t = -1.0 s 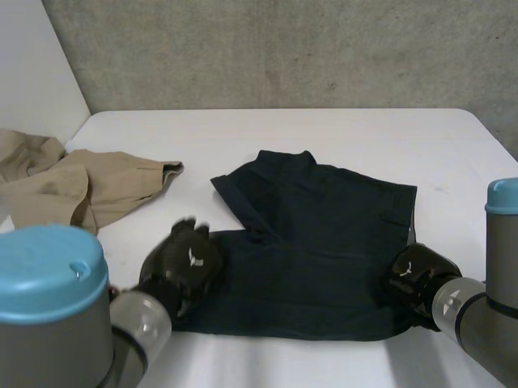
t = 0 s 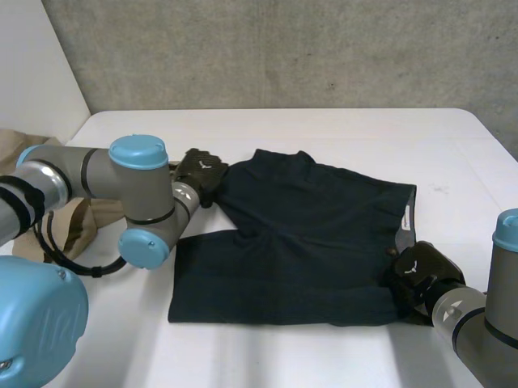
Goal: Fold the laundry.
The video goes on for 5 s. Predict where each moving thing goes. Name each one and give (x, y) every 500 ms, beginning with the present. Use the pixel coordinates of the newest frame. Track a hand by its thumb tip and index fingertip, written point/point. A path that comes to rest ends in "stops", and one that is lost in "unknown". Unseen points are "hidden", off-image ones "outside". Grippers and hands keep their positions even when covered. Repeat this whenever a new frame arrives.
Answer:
dark navy shorts: (296, 249) (290, 250) (290, 247) (295, 226) (301, 252) (314, 222) (319, 230) (319, 228) (321, 225) (320, 227) (317, 234)
left black robot hand: (215, 194)/(225, 171) (200, 213)/(212, 172) (188, 314)/(204, 274) (176, 247)/(196, 198) (180, 231)/(202, 185) (233, 150)/(244, 118) (238, 179)/(253, 136) (223, 237)/(242, 165) (208, 228)/(225, 146) (214, 215)/(234, 130) (234, 211)/(260, 126)
right black robot hand: (391, 293)/(388, 272) (388, 294)/(384, 275) (394, 289)/(391, 268) (414, 257)/(407, 234) (421, 251)/(409, 231) (409, 187)/(400, 167) (427, 222)/(406, 185) (427, 242)/(418, 216) (319, 248)/(312, 225) (293, 248)/(286, 216) (339, 248)/(333, 198)

